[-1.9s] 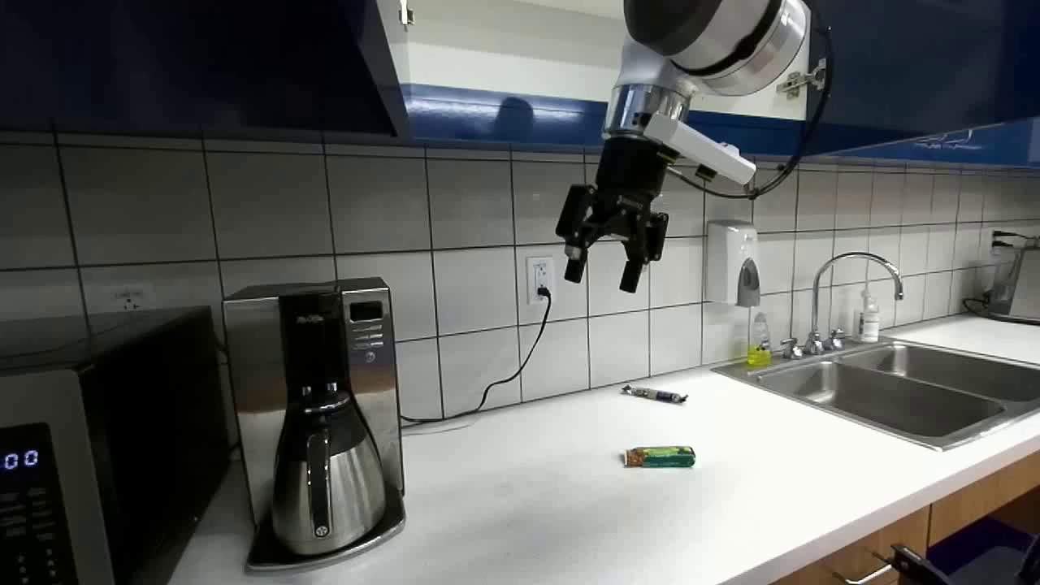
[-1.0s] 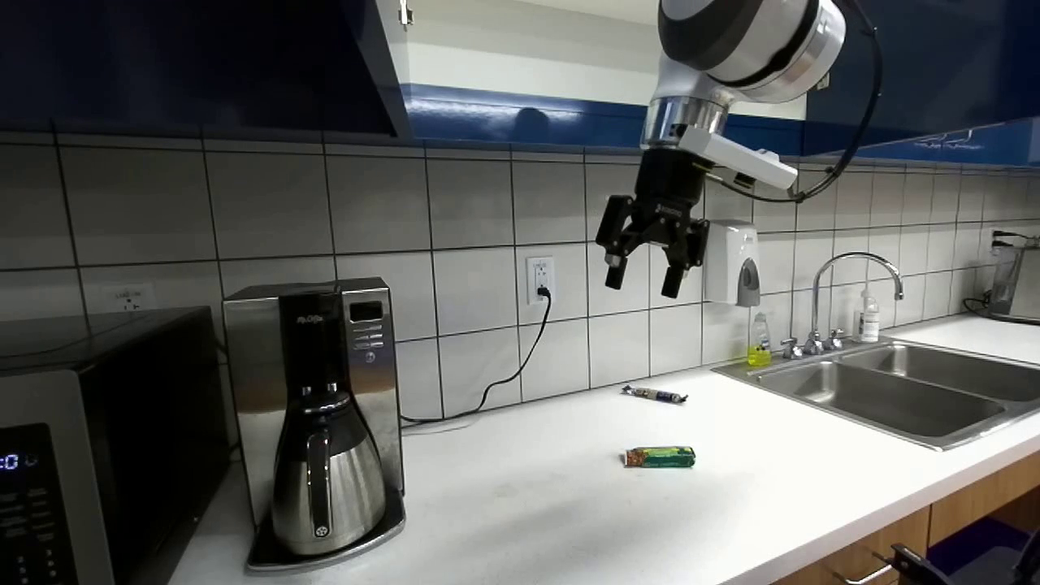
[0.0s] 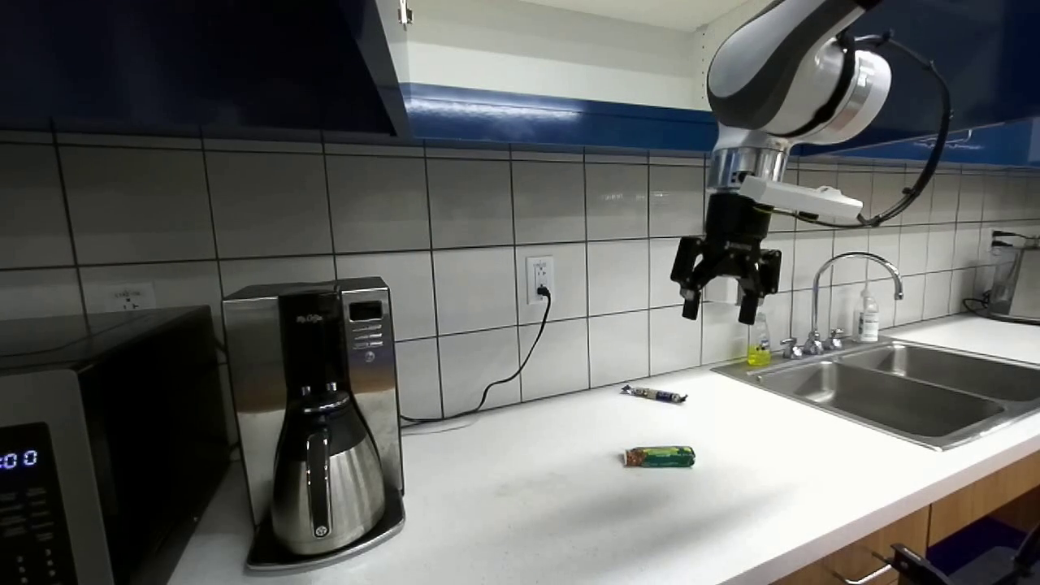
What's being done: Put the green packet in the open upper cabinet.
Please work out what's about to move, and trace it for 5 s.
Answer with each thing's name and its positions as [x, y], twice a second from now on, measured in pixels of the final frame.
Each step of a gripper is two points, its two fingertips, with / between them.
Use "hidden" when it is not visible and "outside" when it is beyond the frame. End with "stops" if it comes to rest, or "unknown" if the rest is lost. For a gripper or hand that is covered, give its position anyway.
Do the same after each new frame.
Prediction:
gripper: [742, 323]/[693, 319] [728, 354]/[684, 355] [705, 386]/[664, 390] [682, 408]/[641, 409] [680, 425]/[639, 426] [692, 435]/[651, 435] [696, 438]/[654, 439] [698, 440]/[658, 444] [709, 431]/[675, 443] [691, 428]/[665, 444] [675, 436]/[659, 453]

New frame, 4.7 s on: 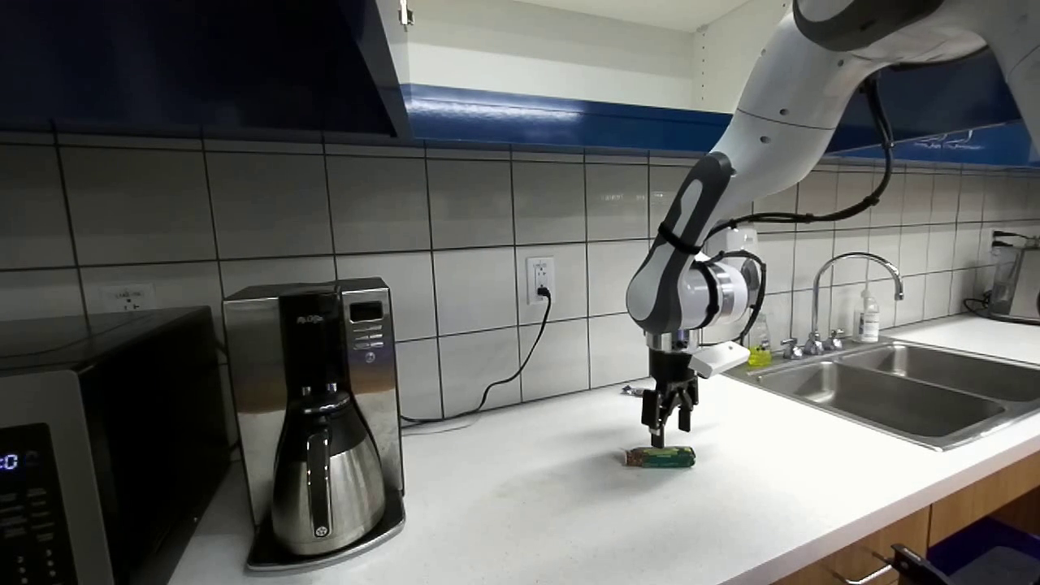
green packet: [660, 457] [660, 457] [660, 457] [660, 457] [660, 457] [660, 457] [660, 457] [659, 457] [658, 458] [654, 449] [649, 437]
gripper: [682, 430]/[660, 447] [675, 438]/[661, 455] [676, 436]/[670, 456] [674, 439]/[672, 461] [674, 443]/[674, 466] [674, 447]/[675, 470] [672, 450]/[673, 473] [672, 457]/[672, 473] [670, 458]/[670, 469] [665, 451]/[665, 462] [658, 434]/[657, 444]

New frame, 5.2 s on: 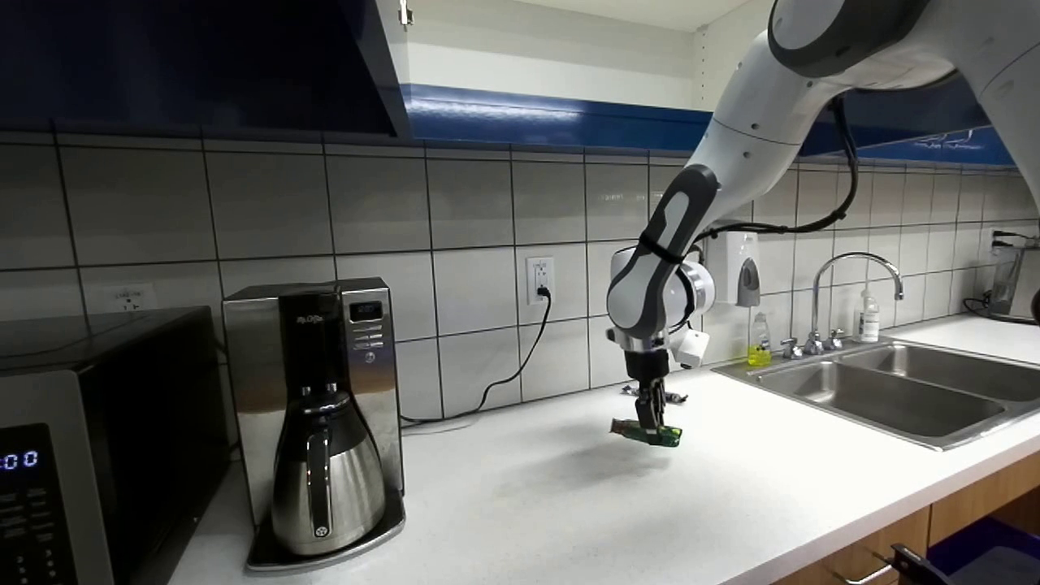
green packet: [647, 432] [646, 435] [645, 438] [646, 419] [643, 373] [631, 307] [621, 251] [611, 196] [608, 145] [603, 110] [596, 85]
gripper: [658, 434]/[656, 444] [652, 445]/[641, 452] [656, 447]/[641, 452] [659, 429]/[641, 435] [657, 383]/[637, 387] [642, 315]/[621, 318] [626, 259]/[604, 260] [618, 202]/[595, 202] [617, 148]/[593, 147] [614, 108]/[590, 106] [603, 84]/[580, 82]

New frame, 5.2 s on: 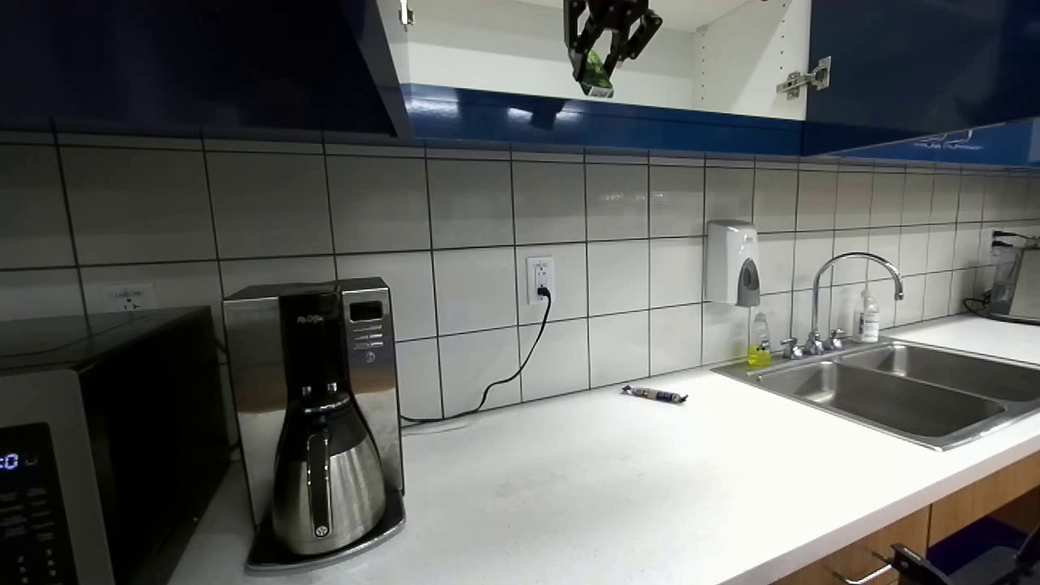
green packet: [593, 75] [589, 75] [583, 75] [580, 79] [580, 84] [580, 90] stops
gripper: [601, 81]/[578, 79] [598, 84]/[575, 81] [591, 84]/[570, 82] [588, 89]/[567, 87] [589, 90]/[568, 88] [603, 92]/[560, 87] [605, 88]/[558, 82] [617, 82]/[568, 77] [634, 82]/[583, 77] [654, 139]/[600, 132] [671, 229]/[618, 224]

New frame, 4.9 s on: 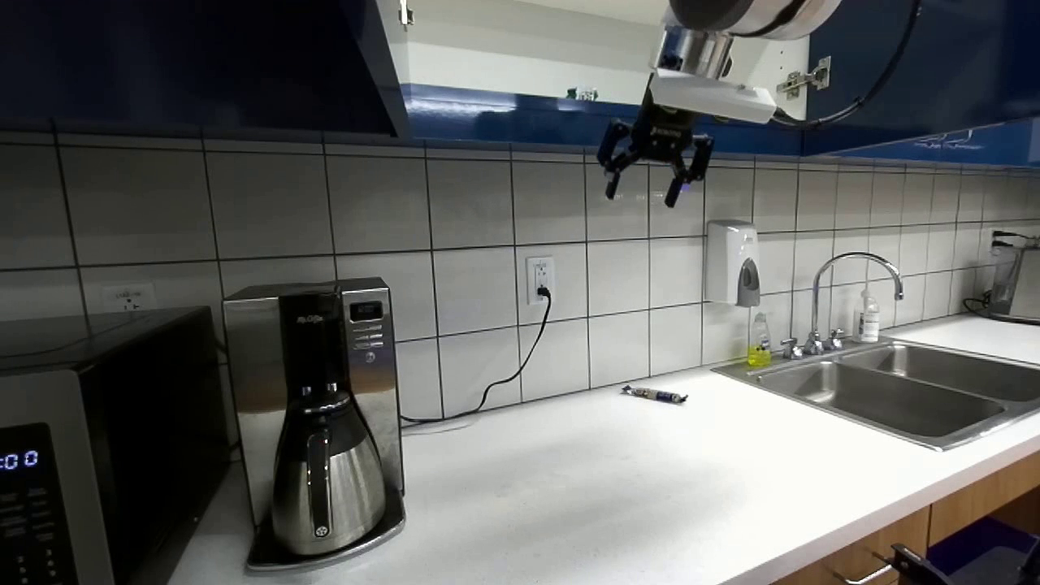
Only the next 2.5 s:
gripper: [666, 205]/[612, 199] [690, 292]/[637, 289] [713, 374]/[662, 378] [719, 402]/[668, 408] stops

